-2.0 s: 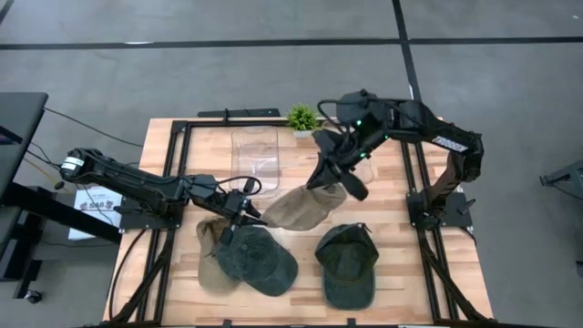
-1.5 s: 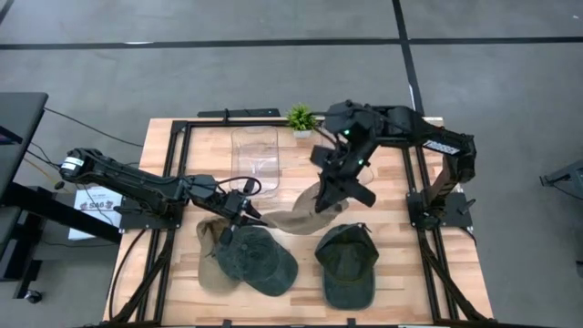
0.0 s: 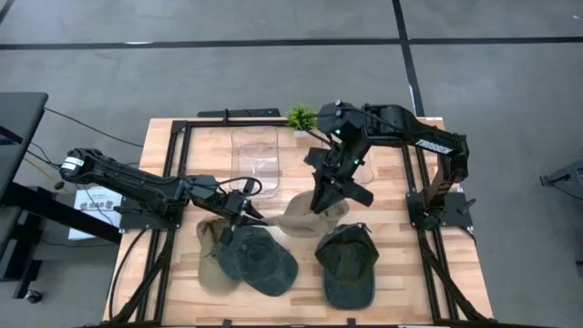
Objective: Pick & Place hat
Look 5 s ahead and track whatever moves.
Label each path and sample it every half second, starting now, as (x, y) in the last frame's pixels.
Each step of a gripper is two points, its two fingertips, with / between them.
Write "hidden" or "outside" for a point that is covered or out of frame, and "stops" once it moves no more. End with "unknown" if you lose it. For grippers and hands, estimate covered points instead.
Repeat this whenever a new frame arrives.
robot's right gripper: (316, 214)/(313, 211) (295, 173)/(294, 169) (318, 90)/(320, 87) (306, 106)/(306, 106) (298, 140)/(298, 140) (302, 155)/(302, 155) (302, 165)/(302, 165) (304, 147)/(304, 147) (302, 175)/(302, 175) (299, 192)/(299, 192) (299, 211)/(299, 211)

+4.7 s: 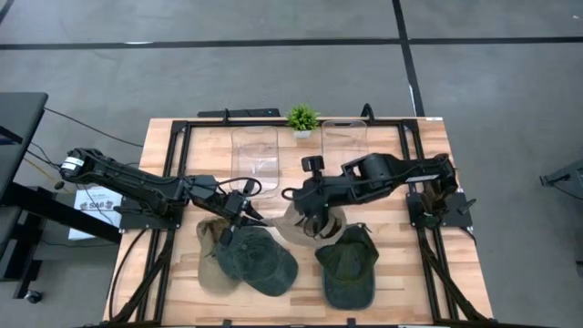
tan baseball cap: (311, 221) (310, 220) (310, 219) (310, 218) (309, 217) (309, 215) (311, 211) (311, 211) (311, 203) (311, 195) (310, 191)
robot's left gripper: (268, 223)/(268, 223) (268, 223)/(268, 223) (268, 223)/(268, 224) (268, 222)/(268, 223) (268, 223)/(268, 223) (268, 223)/(268, 224) (268, 223)/(268, 224) (268, 223)/(268, 224) (269, 220)/(269, 221) (270, 215)/(270, 216) (272, 209)/(272, 210)
robot's right gripper: (298, 199)/(298, 199) (300, 217)/(300, 217) (308, 208)/(308, 208) (308, 200)/(308, 200) (307, 187)/(307, 187) (307, 179)/(307, 179) (308, 158)/(308, 158) (323, 97)/(323, 97) (341, 125)/(341, 125) (346, 186)/(346, 186) (344, 169)/(344, 169)

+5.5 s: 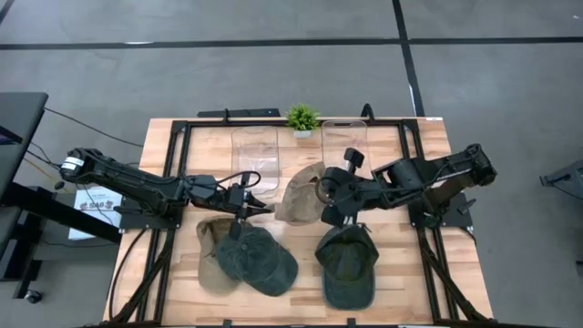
tan baseball cap: (307, 194) (305, 194) (306, 198) (306, 199) (305, 199) (304, 199) (303, 205) (304, 195) (305, 198) (304, 217) (303, 223)
robot's left gripper: (272, 208)/(272, 209) (272, 208)/(272, 209) (272, 208)/(272, 209) (272, 208)/(272, 209) (272, 208)/(272, 209) (271, 210)/(271, 211) (271, 209)/(271, 210) (271, 208)/(271, 209) (271, 210)/(271, 211) (268, 221)/(268, 222) (259, 236)/(258, 237)
robot's right gripper: (319, 182)/(319, 182) (309, 190)/(309, 190) (315, 216)/(315, 216) (324, 199)/(324, 199) (300, 176)/(300, 176) (294, 210)/(294, 210) (300, 235)/(300, 235) (309, 205)/(309, 205) (319, 212)/(319, 212) (318, 156)/(318, 156) (341, 182)/(341, 182)

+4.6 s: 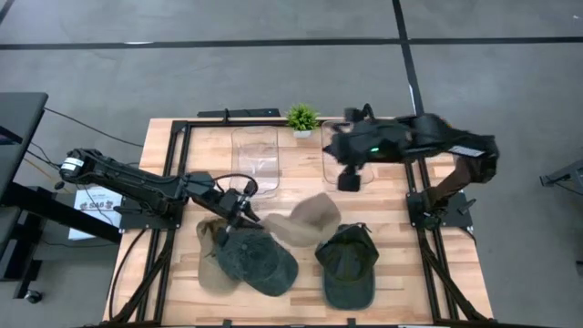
tan baseball cap: (304, 221) (303, 223) (301, 224) (300, 226) (299, 224) (299, 223) (299, 222) (299, 221) (305, 229) (324, 255) (323, 229)
robot's right gripper: (324, 151)/(324, 151) (341, 195)/(341, 195) (328, 240)/(327, 238) (328, 252)/(321, 239) (319, 250)/(313, 236) (316, 244)/(312, 234) (316, 240)/(316, 238) (316, 238)/(315, 237) (316, 238)/(315, 237) (317, 238)/(316, 237) (317, 226)/(317, 225)

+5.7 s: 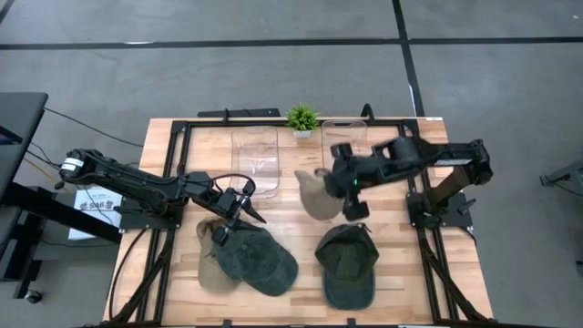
tan baseball cap: (322, 192) (335, 146) (345, 128) (347, 137) stops
robot's right gripper: (328, 187)/(328, 185) (343, 138)/(342, 136) (350, 113)/(350, 112) (350, 122)/(350, 120) (349, 128)/(349, 127) (350, 128)/(350, 127) (351, 124)/(350, 121) (351, 124)/(351, 121) (349, 129)/(349, 119) (348, 121)/(350, 106) (346, 122)/(347, 106)

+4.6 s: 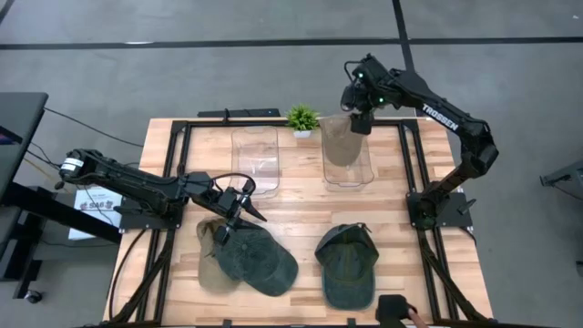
robot's left gripper: (266, 221)/(263, 227) (266, 222)/(263, 228) (263, 229)/(260, 235) (255, 249)/(251, 255) (263, 233)/(260, 239) (265, 228)/(263, 234) (265, 228)/(263, 234) (264, 227)/(262, 233) (251, 221)/(249, 227) (224, 251)/(223, 256) (219, 256)/(219, 261)
robot's right gripper: (348, 117)/(351, 102) (347, 127)/(348, 111) (352, 179)/(351, 169) (338, 210)/(338, 201) (325, 224)/(325, 215) (325, 238)/(323, 229) stops

